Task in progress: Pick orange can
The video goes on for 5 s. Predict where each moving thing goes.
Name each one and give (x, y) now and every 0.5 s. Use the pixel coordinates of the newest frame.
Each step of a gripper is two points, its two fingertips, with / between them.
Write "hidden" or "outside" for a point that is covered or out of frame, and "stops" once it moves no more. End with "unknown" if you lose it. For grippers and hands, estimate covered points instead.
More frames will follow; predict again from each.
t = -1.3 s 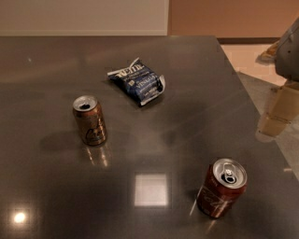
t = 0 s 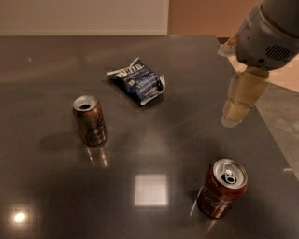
orange can: (91, 120) (91, 120) (91, 120) (91, 120) (91, 120) (90, 120) (90, 120) (90, 120) (93, 113) (97, 103) (101, 93)
robot gripper: (228, 123)/(221, 53) (189, 118)/(183, 53) (155, 117)/(150, 58) (125, 122)/(120, 65) (105, 132)/(98, 74) (98, 138)/(90, 80) (93, 135)/(87, 89) (91, 127)/(87, 100) (92, 118)/(89, 97) (97, 108)/(93, 86) (103, 98)/(97, 74)

